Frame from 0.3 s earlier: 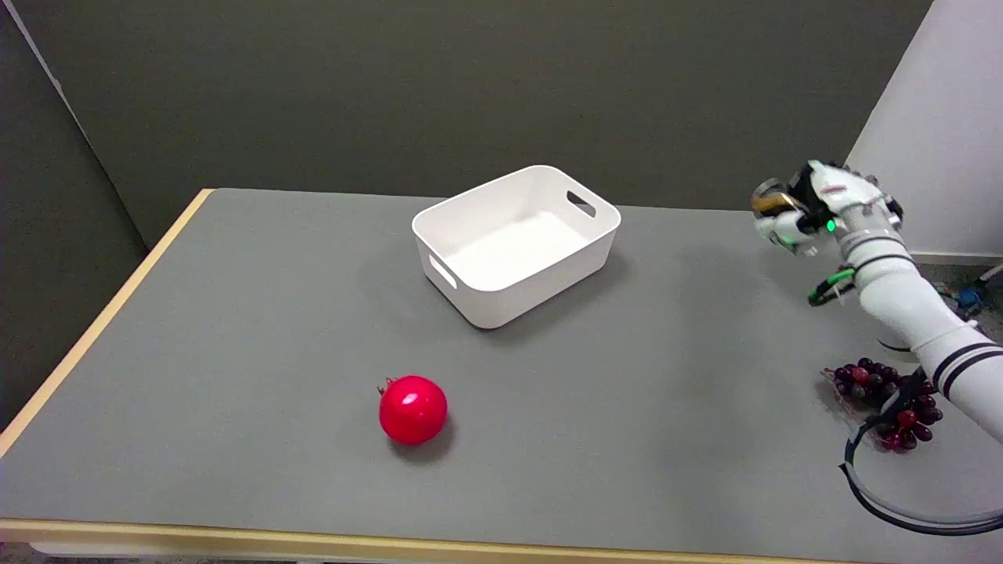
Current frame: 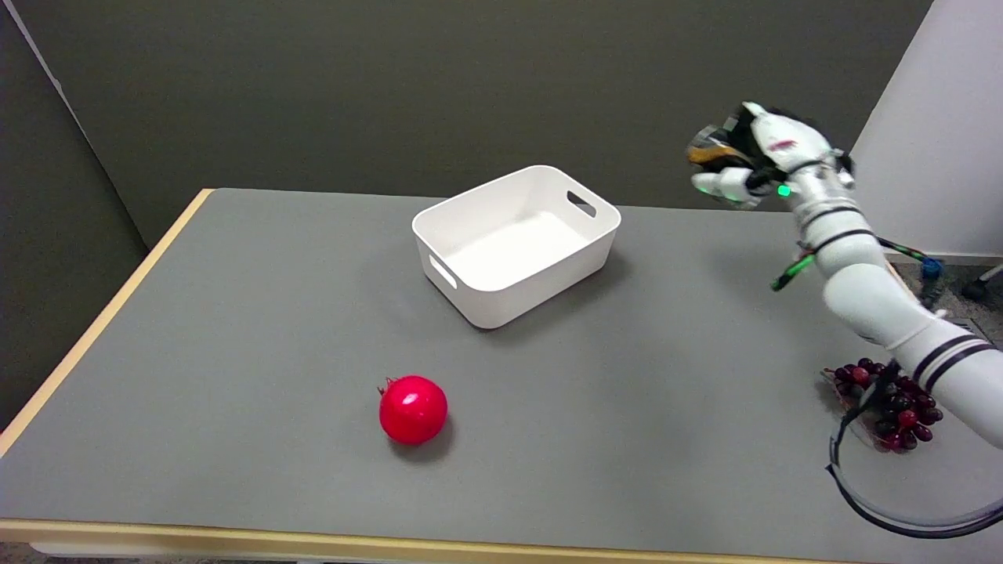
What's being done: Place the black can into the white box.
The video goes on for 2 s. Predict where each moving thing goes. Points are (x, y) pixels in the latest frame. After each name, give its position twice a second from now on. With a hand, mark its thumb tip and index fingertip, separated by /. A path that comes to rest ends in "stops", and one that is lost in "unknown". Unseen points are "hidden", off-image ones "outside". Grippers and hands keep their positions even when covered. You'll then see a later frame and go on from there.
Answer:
black can: (719, 155) (608, 176) (532, 202) (520, 225) (522, 229)
white robot hand: (696, 182)/(713, 133) (600, 202)/(597, 155) (513, 212)/(517, 158) (476, 185)/(509, 120) (484, 154)/(523, 85)

